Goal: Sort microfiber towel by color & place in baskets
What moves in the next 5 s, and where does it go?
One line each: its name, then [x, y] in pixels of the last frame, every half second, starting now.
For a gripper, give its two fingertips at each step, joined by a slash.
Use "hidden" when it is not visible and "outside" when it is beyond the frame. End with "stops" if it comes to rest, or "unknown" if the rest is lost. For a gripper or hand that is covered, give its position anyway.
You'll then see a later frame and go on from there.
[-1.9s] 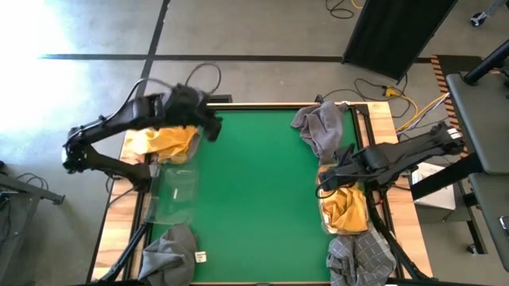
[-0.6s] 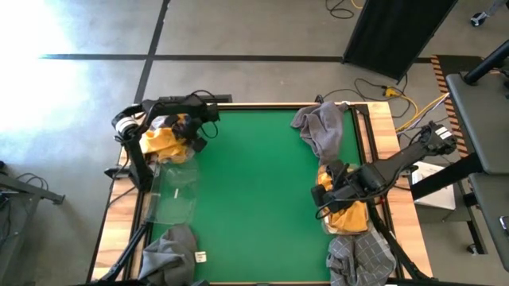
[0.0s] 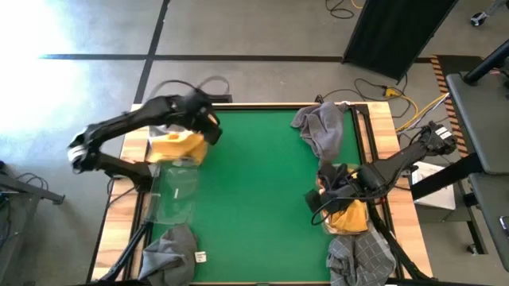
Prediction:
yellow towel: [179, 147] [252, 141] [249, 167] [255, 176] [273, 171] [322, 169] [342, 173] [344, 184] [342, 192] [341, 191] [336, 191]
robot's left gripper: [215, 128]/[215, 128] [238, 111]/[238, 111] [253, 140]/[253, 140] [260, 144]/[260, 144] [230, 137]/[230, 145] [216, 143]/[219, 151] [219, 142]/[222, 151] [245, 148]/[245, 157] stops
robot's right gripper: [306, 195]/[320, 185] [280, 161]/[292, 141] [267, 162]/[273, 135] [244, 172]/[247, 150] [272, 153]/[272, 153] [325, 154]/[325, 154] [340, 156]/[340, 156] [333, 179]/[334, 178] [326, 195]/[329, 195] [333, 189]/[346, 183] [349, 201]/[358, 189]

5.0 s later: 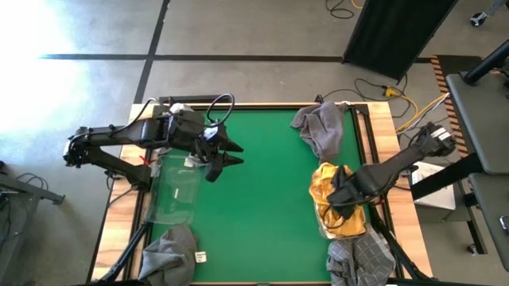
yellow towel: [336, 191] [334, 192] [335, 189] [338, 190] [340, 193] [340, 195] [341, 196] [342, 197] stops
robot's right gripper: [349, 201]/[358, 189] [329, 210]/[329, 210] [326, 210]/[331, 204] [321, 183]/[323, 171] [333, 195]/[333, 187] [329, 199]/[330, 192] [320, 190]/[321, 178] [326, 192]/[328, 183] [324, 199]/[325, 191] [337, 193]/[339, 180] [351, 206]/[352, 186]

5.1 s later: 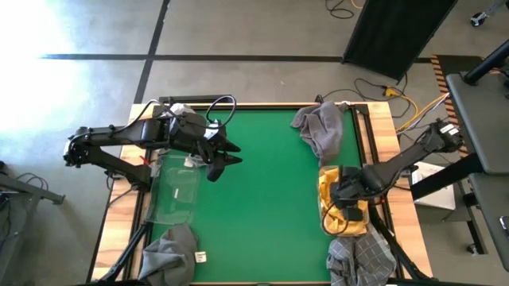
yellow towel: [343, 199] [340, 199] [340, 193] [339, 187] [339, 182] stops
clear plastic basket with yellow towels: [343, 201] [342, 200] [341, 195] [340, 189] [340, 184] stops
purple-gray towel: [321, 130] [321, 130] [320, 129] [319, 128] [319, 127] [319, 127] [319, 127] [317, 127] [299, 116] [270, 130] [274, 130]
robot's left gripper: [241, 151]/[242, 160] [241, 152]/[242, 160] [240, 153]/[241, 161] [241, 156]/[243, 164] [241, 160]/[242, 168] [241, 165]/[242, 173] [235, 177]/[236, 186] [240, 183]/[241, 194] [253, 156]/[256, 165] [267, 122]/[273, 137] [274, 115]/[277, 134]
robot's right gripper: [346, 209]/[346, 188] [340, 209]/[342, 191] [344, 206]/[346, 185] [343, 206]/[344, 186] [339, 191]/[341, 172] [319, 172]/[329, 154] [321, 134]/[339, 135] [317, 137]/[327, 138] [303, 115]/[303, 115] [283, 133]/[283, 132] [280, 134]/[280, 133]

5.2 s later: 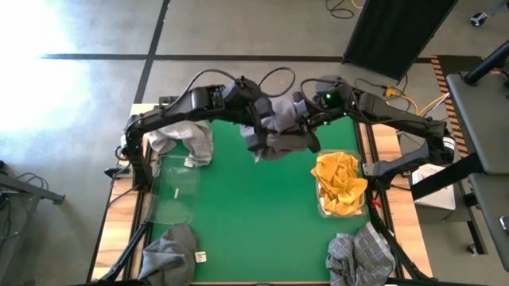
purple-gray towel: [275, 130] [273, 134] [275, 138] [278, 141] [265, 139] [211, 162] [190, 177] [178, 188] [177, 180] stops
robot's left gripper: [274, 116]/[276, 133] [264, 117]/[264, 136] [266, 130]/[265, 147] [277, 131]/[277, 150] [277, 140]/[277, 142] [215, 155]/[217, 157] [168, 178]/[170, 178] [177, 183]/[180, 183] [171, 172]/[182, 174] [166, 171]/[178, 175] [180, 168]/[181, 168]
robot's right gripper: [281, 133]/[281, 132] [277, 134]/[277, 133] [276, 135]/[276, 134] [275, 137]/[275, 137] [276, 139]/[277, 134] [284, 143]/[284, 131] stops

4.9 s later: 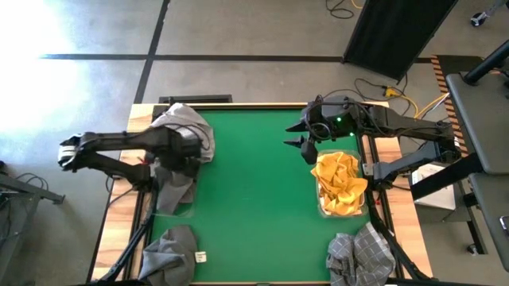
light gray towel: [183, 133] [183, 133] [183, 133] [183, 133] [183, 133] [189, 132] [206, 130] [181, 154] [167, 172] [171, 181] [173, 187]
robot's left gripper: [175, 168]/[177, 169] [186, 163]/[186, 163] [178, 156]/[184, 157] [177, 132]/[191, 134] [178, 133]/[191, 136] [191, 133]/[192, 133] [197, 125]/[197, 125] [162, 157]/[162, 157] [163, 159]/[163, 159] [160, 189]/[160, 189] [167, 187]/[167, 187]
robot's right gripper: [285, 142]/[287, 132] [288, 148]/[290, 139] [289, 148]/[290, 139] [289, 147]/[291, 139] [289, 154]/[291, 145] [291, 160]/[293, 151] [292, 147]/[294, 139] [293, 139]/[295, 132] stops

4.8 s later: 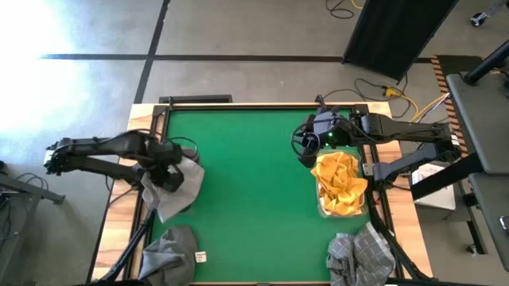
dark gray towel with white tag: [170, 257] [170, 257] [170, 257] [170, 257] [170, 257] [170, 257] [170, 257] [170, 257] [170, 257] [169, 257] [174, 234]
robot's left gripper: [166, 189]/[166, 189] [177, 189]/[178, 189] [177, 196]/[184, 199] [173, 175]/[181, 182] [170, 180]/[179, 185] [173, 191]/[181, 195] [174, 183]/[184, 190] [197, 204]/[200, 217] [176, 251]/[176, 268] [170, 256]/[171, 270] [174, 259]/[174, 261]

